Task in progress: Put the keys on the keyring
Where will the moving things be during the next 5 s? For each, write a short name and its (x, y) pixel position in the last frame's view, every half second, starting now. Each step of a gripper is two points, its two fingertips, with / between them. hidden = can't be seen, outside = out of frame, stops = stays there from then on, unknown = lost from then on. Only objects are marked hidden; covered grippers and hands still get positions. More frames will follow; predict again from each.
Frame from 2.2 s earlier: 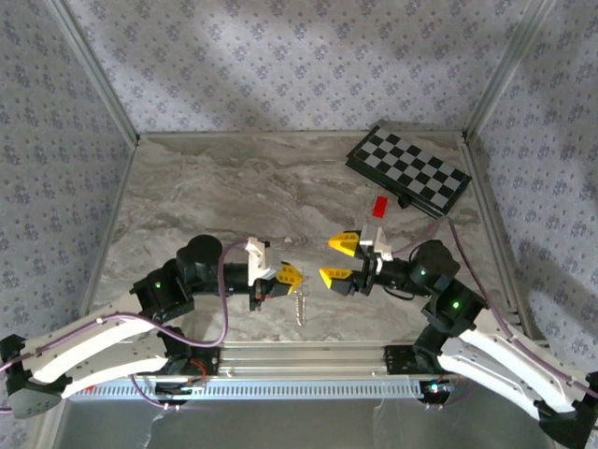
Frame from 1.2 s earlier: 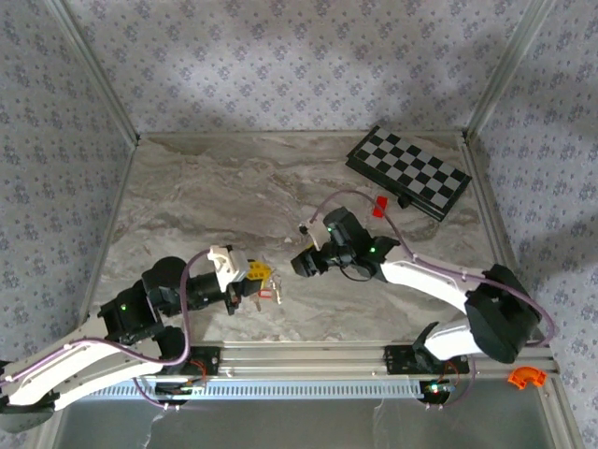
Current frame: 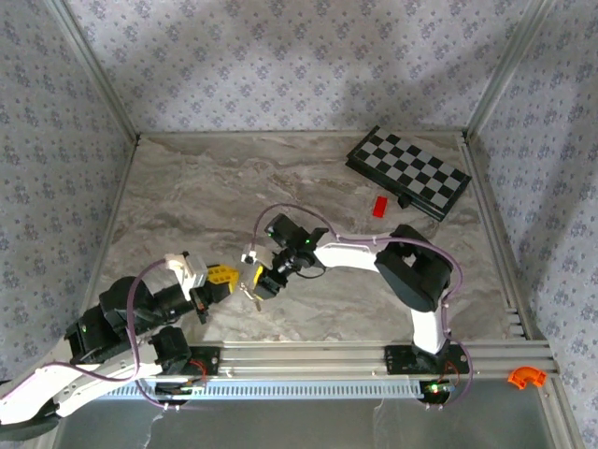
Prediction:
metal keyring with chain: (242, 288) (244, 292) (236, 301) (237, 300) (238, 298) (243, 295) (261, 289) (266, 282) stops
key with red tag: (260, 299) (260, 299) (260, 300) (265, 298) (270, 296) (281, 293) (308, 289) (318, 294) stops
robot's left gripper: (238, 272)/(238, 272) (236, 271)/(236, 272) (229, 274)/(229, 274) (229, 274)/(229, 274) (229, 273)/(229, 273) (236, 272)/(236, 272) (259, 271)/(259, 272) stops
robot's right gripper: (254, 295)/(256, 283) (254, 299)/(255, 289) (254, 297)/(256, 288) (256, 297)/(257, 290) (257, 293)/(257, 293) (279, 283)/(280, 283) (316, 284)/(316, 283) (326, 295)/(332, 291) (324, 289)/(331, 285) (322, 293)/(328, 289) (322, 294)/(328, 291)

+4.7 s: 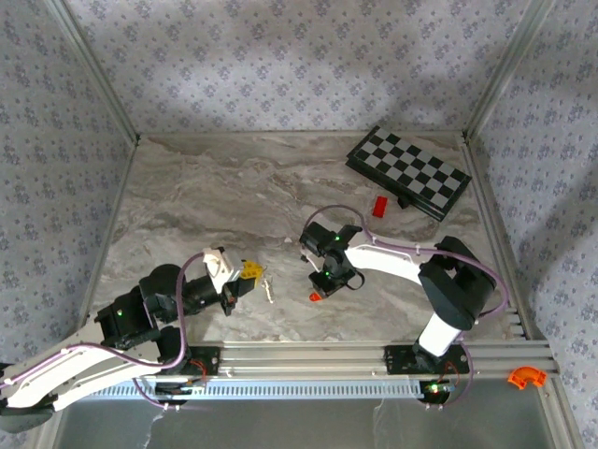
key with red tag: (318, 295) (318, 295) (320, 296) (323, 296) (324, 286) (316, 283) (311, 283) (311, 284) (312, 289) (316, 294) (317, 295)
robot's right gripper: (323, 293)/(328, 289) (324, 295)/(327, 293) (328, 295)/(328, 295) (328, 289)/(329, 288) (328, 280)/(328, 280) (316, 279)/(317, 278) (312, 275)/(313, 275) (314, 274)/(314, 274) (315, 284)/(316, 284) (321, 295)/(322, 294) (326, 302)/(333, 299)

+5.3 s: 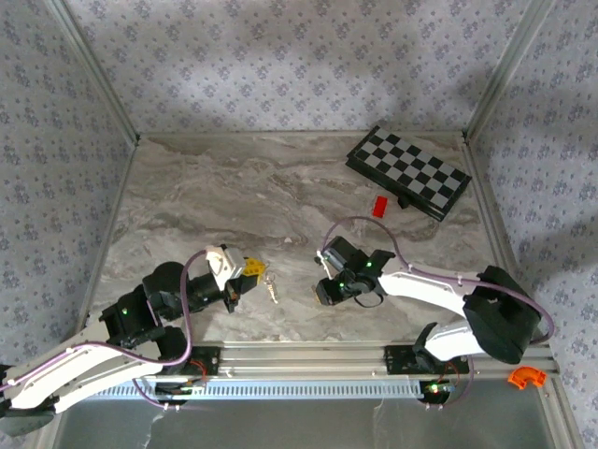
key with red tag: (317, 295) (317, 295) (317, 295) (326, 305) hidden hidden hidden hidden hidden (349, 309) (350, 320)
robot's right gripper: (321, 297)/(328, 294) (323, 304)/(329, 301) (324, 302)/(326, 301) (331, 303)/(332, 303) (347, 321)/(347, 321) (337, 312)/(345, 308) (341, 322)/(351, 318) (342, 317)/(344, 316) (345, 315)/(346, 314) (346, 310)/(346, 309) (346, 311)/(348, 310)

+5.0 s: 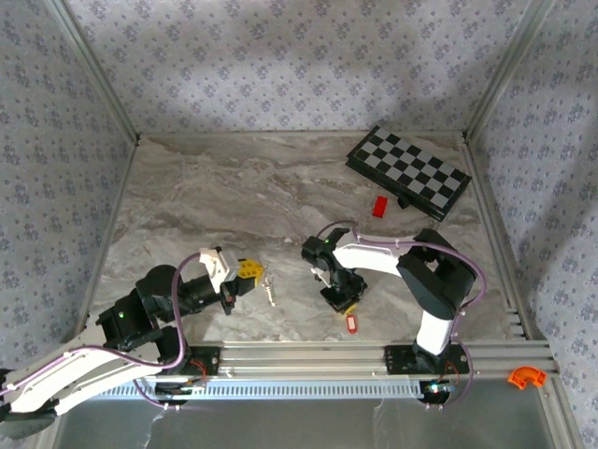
robot's right gripper: (347, 311)/(348, 310) (335, 303)/(343, 298) (340, 309)/(352, 305) (343, 311)/(352, 308) (347, 309)/(349, 308) (352, 313)/(353, 313) (358, 320)/(359, 320) (352, 317)/(359, 313) (352, 321)/(362, 318) (353, 319)/(357, 318) (353, 314)/(353, 314)

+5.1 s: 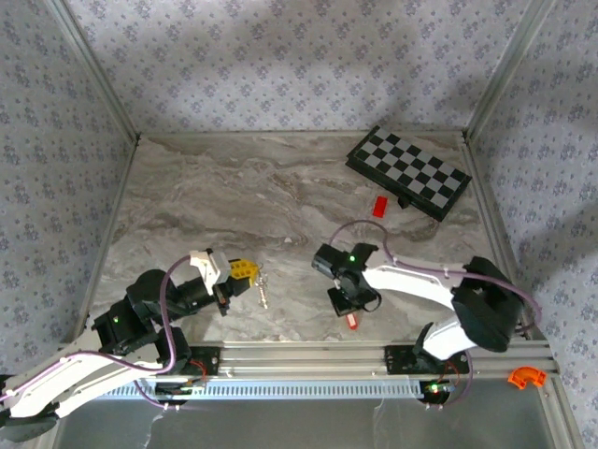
robot's right gripper: (348, 309)/(349, 309) (343, 312)/(343, 312) (347, 315)/(347, 314) (344, 316)/(347, 314) (336, 313)/(346, 308) (341, 314)/(354, 311) (345, 314)/(356, 313) stops

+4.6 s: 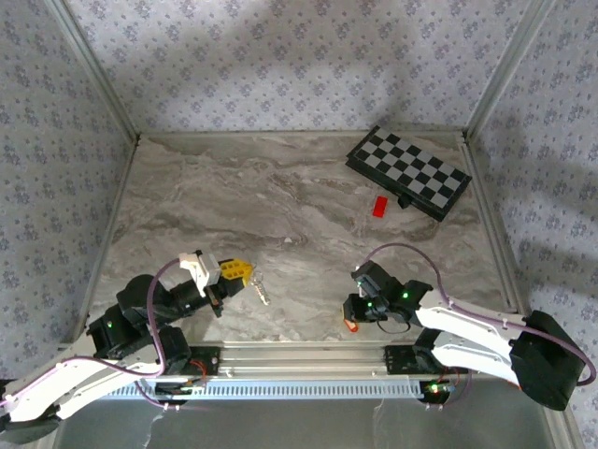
metal keyring with chain: (258, 283) (258, 284) (266, 281) (274, 284) (279, 293) (281, 296) stops
key with red tag: (349, 321) (348, 320) (327, 306) (309, 293) (300, 288) (297, 288) (297, 288) stops
robot's left gripper: (252, 265)/(252, 266) (252, 265)/(252, 266) (262, 264)/(262, 265) (271, 265)/(271, 265) (277, 284)/(278, 284) (280, 284)/(280, 284) (283, 281)/(283, 281) stops
robot's right gripper: (345, 313)/(349, 313) (347, 313)/(347, 313) (335, 306)/(335, 306) (310, 289)/(310, 288) (303, 286)/(303, 285) (297, 284)/(297, 283) stops

